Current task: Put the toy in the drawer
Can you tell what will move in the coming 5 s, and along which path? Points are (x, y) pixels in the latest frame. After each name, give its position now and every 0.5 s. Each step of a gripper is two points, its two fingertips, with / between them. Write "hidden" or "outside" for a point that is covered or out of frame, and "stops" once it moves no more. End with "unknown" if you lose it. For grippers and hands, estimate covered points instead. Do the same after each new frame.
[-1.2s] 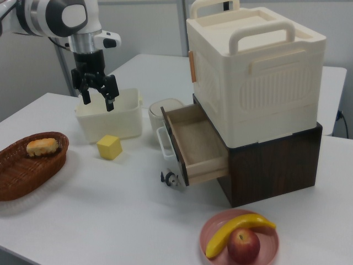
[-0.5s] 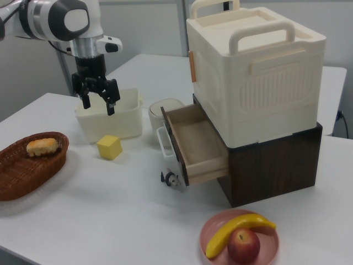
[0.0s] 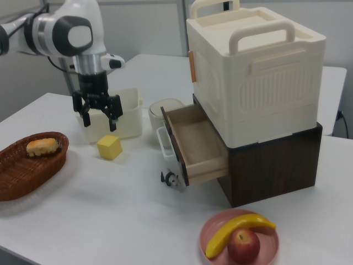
panda toy: (170, 177) (170, 177) (170, 177) (170, 177) (170, 177) (170, 177) (170, 177) (169, 177) (162, 175) stops
wooden drawer with white handle: (194, 142) (194, 142) (194, 142) (197, 142) (201, 142) stops
gripper: (113, 130)/(89, 126) (143, 152)/(121, 150) (159, 167)/(139, 164) (165, 169)/(145, 167) (174, 175)/(154, 176) (175, 179)/(155, 182) (181, 178)/(161, 181) (178, 178)/(164, 181) (167, 177)/(155, 180) (153, 168)/(144, 170) (151, 169)/(141, 172)

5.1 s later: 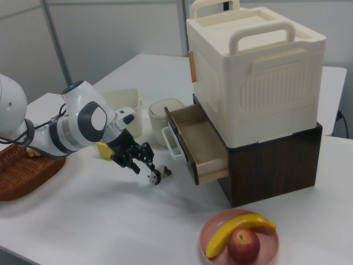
panda toy: (159, 174) (160, 173) (160, 172) (159, 165) (156, 140) (152, 115) (160, 111) (176, 125) (192, 139) (194, 142) (194, 142)
gripper: (153, 169)/(140, 172) (158, 173)/(141, 173) (163, 180)/(149, 179) (160, 171)/(152, 170) (134, 146)/(126, 145) (131, 103)/(121, 101) (185, 115)/(176, 113) (198, 130)/(189, 128) (199, 144)/(189, 142) (197, 131)/(174, 127) (143, 115)/(118, 110)

